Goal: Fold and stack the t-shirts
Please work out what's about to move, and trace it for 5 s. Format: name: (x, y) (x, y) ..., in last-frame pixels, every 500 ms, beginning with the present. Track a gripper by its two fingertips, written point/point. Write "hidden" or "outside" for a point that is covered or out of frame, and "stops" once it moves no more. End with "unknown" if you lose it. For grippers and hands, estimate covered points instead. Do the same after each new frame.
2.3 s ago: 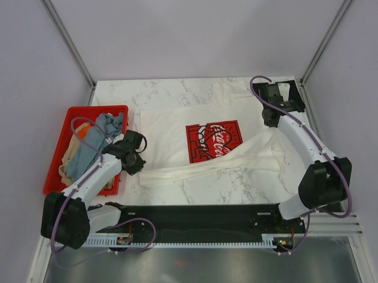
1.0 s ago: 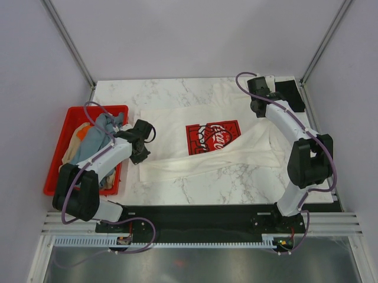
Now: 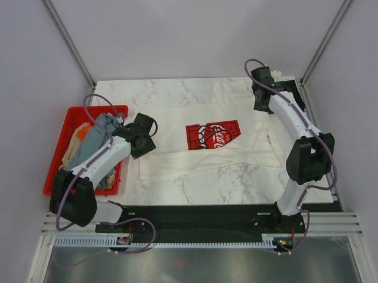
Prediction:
robot's left gripper: (140, 155)/(150, 149) (154, 176)/(163, 173) (153, 173)/(162, 170) (152, 172)/(161, 169) (143, 179)/(152, 175) (152, 165)/(162, 160) (161, 165)/(171, 161) (159, 167)/(169, 163) (159, 167)/(168, 163) (159, 168)/(168, 164) (158, 171)/(167, 166)
robot's right gripper: (263, 110)/(269, 111) (280, 153)/(285, 157) (277, 159)/(282, 164) (281, 166)/(281, 166) (285, 170)/(285, 170) (272, 143)/(279, 148) (255, 143)/(261, 149) (253, 145)/(260, 151) (254, 146)/(255, 147) (249, 136)/(249, 136) (237, 130)/(237, 130)

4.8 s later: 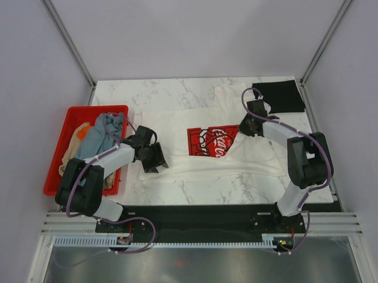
robot's left gripper: (158, 171)/(167, 166) (158, 171)/(167, 167) (158, 171)/(167, 167) (158, 171)/(167, 167) (160, 161)/(169, 157) (154, 172)/(162, 166) (152, 171)/(160, 166) (144, 173)/(153, 167) (149, 157)/(159, 152) (151, 160)/(161, 155) (151, 159)/(161, 154)
robot's right gripper: (240, 131)/(240, 131) (231, 128)/(231, 128) (231, 123)/(231, 123) (230, 117)/(234, 118) (269, 131)/(273, 134) (280, 155)/(284, 158) (284, 166)/(288, 169) (288, 159)/(292, 162) (236, 128)/(244, 131) (225, 131)/(233, 134) (225, 134)/(230, 136)

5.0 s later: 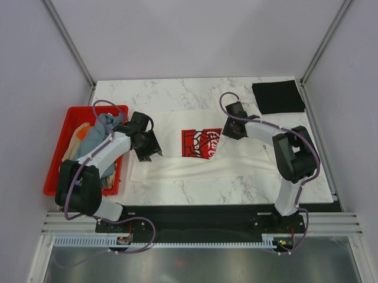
robot's left gripper: (151, 159)/(161, 154) (151, 162)/(160, 157) (150, 163)/(160, 158) (151, 162)/(161, 157) (155, 167)/(165, 162) (152, 173)/(162, 168) stops
robot's right gripper: (225, 134)/(230, 136) (224, 132)/(224, 132) (217, 129)/(217, 129) (216, 120)/(222, 122) (268, 148)/(273, 151) (266, 147)/(270, 148) (264, 153)/(266, 154) (270, 152)/(270, 152) (265, 148)/(268, 149) (265, 152)/(265, 152) (267, 151)/(267, 151)

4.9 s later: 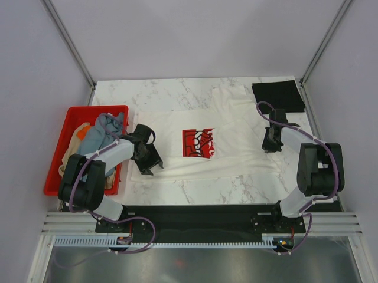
robot's left gripper: (152, 173)/(162, 167) (154, 163)/(163, 157) (146, 165)/(155, 159) (144, 166)/(153, 160) (142, 166)/(151, 160) (140, 171)/(149, 165) (140, 171)/(149, 165) (140, 171)/(149, 165) (140, 171)/(149, 165) (142, 162)/(151, 156) (143, 165)/(152, 160)
robot's right gripper: (267, 151)/(267, 151) (268, 152)/(271, 153) (274, 164)/(276, 166) (276, 166)/(278, 168) (257, 134)/(261, 136) (220, 137)/(223, 138) (219, 143)/(220, 143) (221, 140)/(221, 140) (222, 137)/(222, 137) (211, 140)/(214, 139) (206, 159)/(209, 156)

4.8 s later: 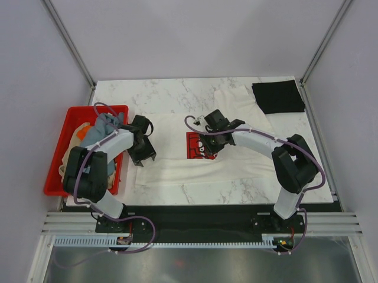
robot's left gripper: (143, 165)/(152, 160) (142, 165)/(152, 160) (141, 165)/(151, 160) (140, 161)/(149, 156) (144, 157)/(153, 151) (144, 161)/(153, 156) (143, 166)/(152, 161) (144, 160)/(154, 154) (148, 112)/(156, 109) (142, 112)/(149, 109) (144, 115)/(150, 113)
robot's right gripper: (207, 154)/(210, 152) (207, 163)/(209, 161) (208, 155)/(209, 155) (211, 141)/(216, 138) (216, 123)/(220, 122) (216, 126)/(220, 125) (219, 128)/(219, 128) (216, 123)/(221, 121) (238, 88)/(246, 87) (234, 89)/(243, 89) (233, 85)/(243, 85)

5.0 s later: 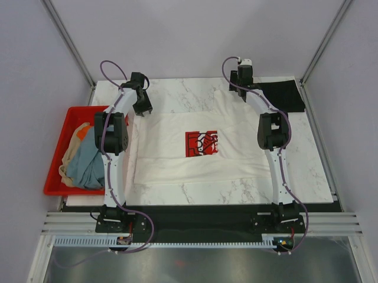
robot's left gripper: (144, 115)/(150, 113) (143, 115)/(150, 112) (142, 115)/(149, 112) (141, 116)/(147, 113) (139, 114)/(146, 111) (140, 113)/(144, 111) (140, 114)/(145, 112) (143, 115)/(144, 114) (145, 114)/(145, 114) (143, 113)/(143, 113) (141, 120)/(141, 120)
robot's right gripper: (233, 85)/(243, 85) (239, 85)/(248, 87) (238, 83)/(248, 85) (239, 82)/(248, 84) (243, 86)/(244, 86) (242, 85)/(242, 85) (239, 83)/(239, 83) (239, 81)/(239, 81) (239, 83)/(239, 83) (246, 81)/(246, 81) (262, 86)/(262, 86)

